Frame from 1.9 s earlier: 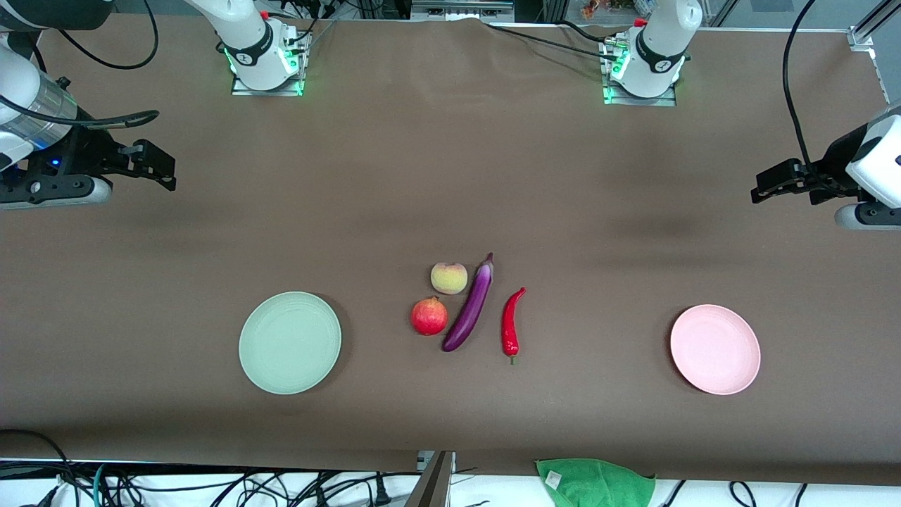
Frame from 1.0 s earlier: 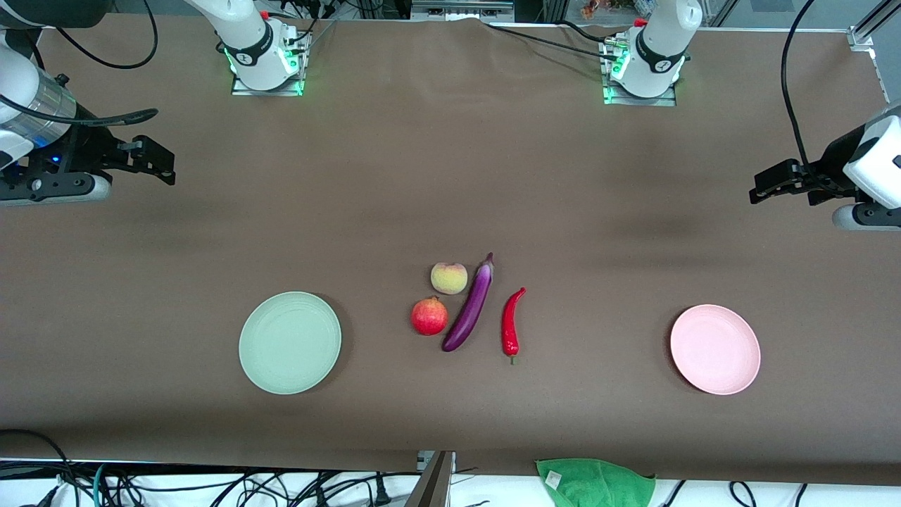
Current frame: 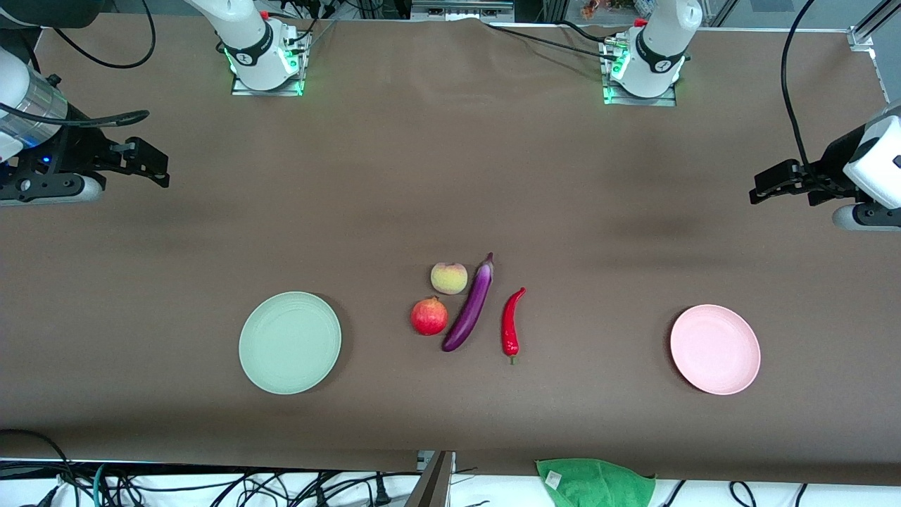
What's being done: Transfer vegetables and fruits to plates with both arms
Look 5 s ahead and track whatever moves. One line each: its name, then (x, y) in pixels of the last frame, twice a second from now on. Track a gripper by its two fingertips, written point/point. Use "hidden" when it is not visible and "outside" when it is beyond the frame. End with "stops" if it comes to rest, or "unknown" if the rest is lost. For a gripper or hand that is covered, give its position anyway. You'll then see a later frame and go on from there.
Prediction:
robot's right gripper: (106, 186)/(164, 183) (107, 187)/(166, 183) (114, 191)/(172, 186) (115, 192)/(173, 187) (115, 192)/(173, 187) (115, 192)/(173, 187) (115, 192)/(173, 187) (183, 207)/(234, 201) (317, 260)/(360, 261) (388, 293)/(426, 298) (404, 316)/(440, 321)

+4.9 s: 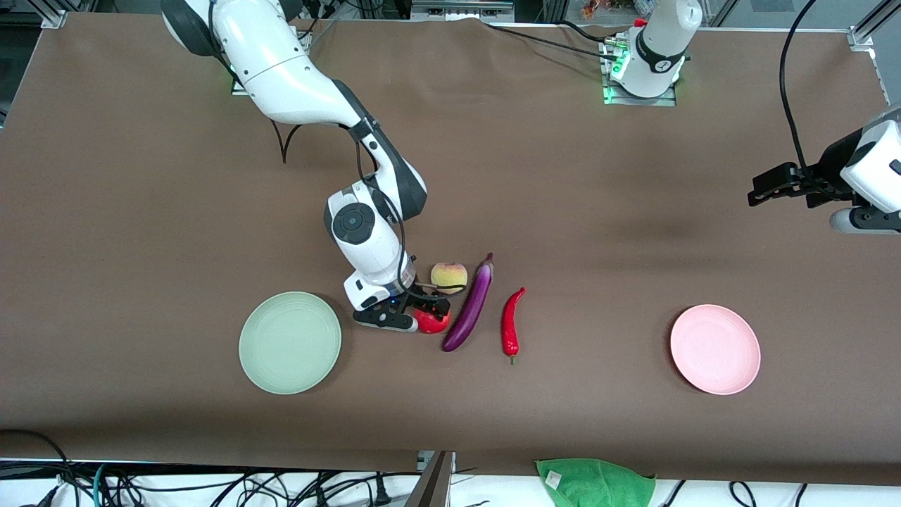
red pomegranate: (431, 317) (430, 319) (410, 322) (357, 329) (304, 336) (307, 335) (312, 332) stops
red chili pepper: (510, 324) (510, 324) (510, 324) (510, 324) (510, 324) (510, 324) (510, 324) (511, 325) (532, 337) (595, 353) (684, 355)
robot's left gripper: (750, 201)/(805, 201) (744, 207)/(797, 206) (725, 222)/(775, 217) (669, 267)/(716, 266) (575, 302)/(616, 299) (516, 318)/(555, 317) (500, 326)/(538, 327) (507, 329)/(527, 329) (513, 335)/(524, 334) (591, 360)/(604, 362) (691, 361)/(705, 366)
robot's right gripper: (403, 313)/(439, 318) (409, 320)/(444, 325) (407, 324)/(439, 328) (353, 334)/(388, 335) (286, 342)/(321, 337) (290, 332)/(328, 330) (386, 285)/(423, 295) (420, 265)/(454, 279) (435, 259)/(465, 272) (423, 273)/(442, 280) (424, 270)/(438, 276)

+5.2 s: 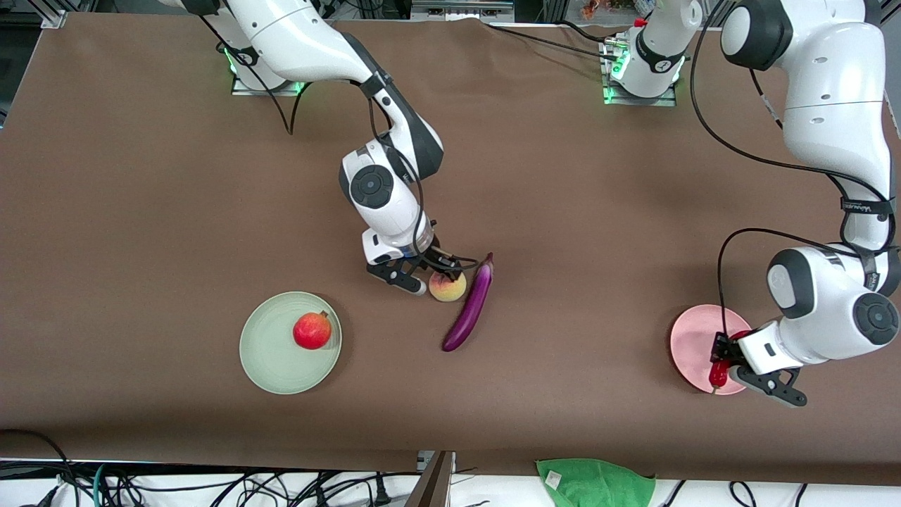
yellow peach: (448, 284) (451, 285) (446, 289) (436, 297) (397, 308) (305, 325) (268, 334) (270, 341) (276, 331) (279, 321) (280, 318)
purple eggplant: (470, 304) (470, 304) (470, 304) (470, 304) (470, 304) (470, 304) (470, 304) (470, 304) (497, 326) (595, 355) (695, 361)
red chili pepper: (722, 356) (709, 351) (690, 345) stops
robot's left gripper: (714, 354)/(726, 360) (703, 347)/(720, 356) (682, 342)/(717, 358) (630, 341)/(665, 351) (578, 333)/(614, 339) (503, 310)/(540, 318) (455, 290)/(491, 301) (458, 291)/(491, 306) (476, 309)/(490, 315) (585, 355)/(600, 361) (692, 355)/(706, 364)
robot's right gripper: (426, 268)/(451, 278) (441, 267)/(473, 279) (434, 281)/(464, 290) (424, 290)/(455, 298) (391, 293)/(425, 301) (290, 320)/(327, 319) (251, 328)/(285, 323) (252, 329)/(289, 323) (244, 323)/(283, 317) (198, 298)/(242, 292) (137, 230)/(190, 223)

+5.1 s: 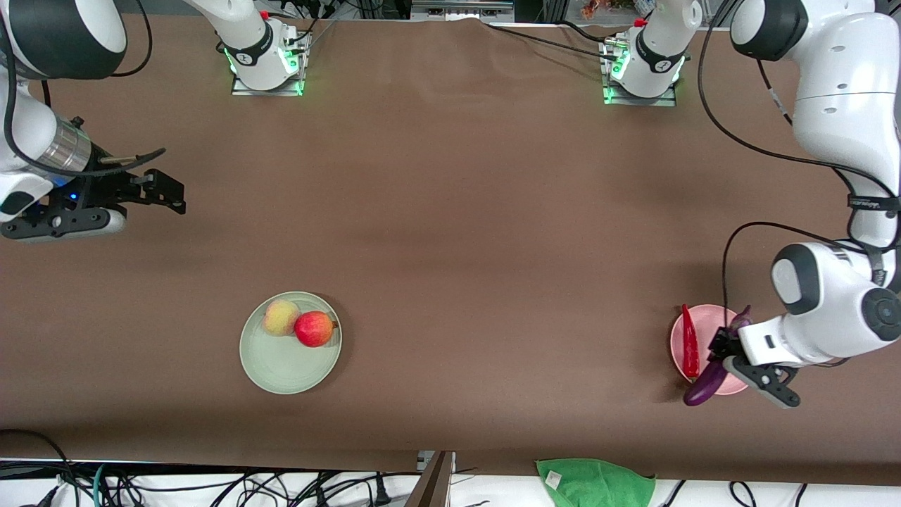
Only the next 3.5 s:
robot's left gripper: (710, 354)/(724, 363) (718, 345)/(731, 354) (717, 343)/(734, 354) (709, 339)/(744, 361) (702, 313)/(741, 329) (749, 276)/(802, 290) (765, 209)/(826, 215) (761, 196)/(822, 198)
robot's right gripper: (127, 217)/(181, 211) (124, 220)/(179, 214) (120, 226)/(176, 220) (104, 227)/(163, 222) stops

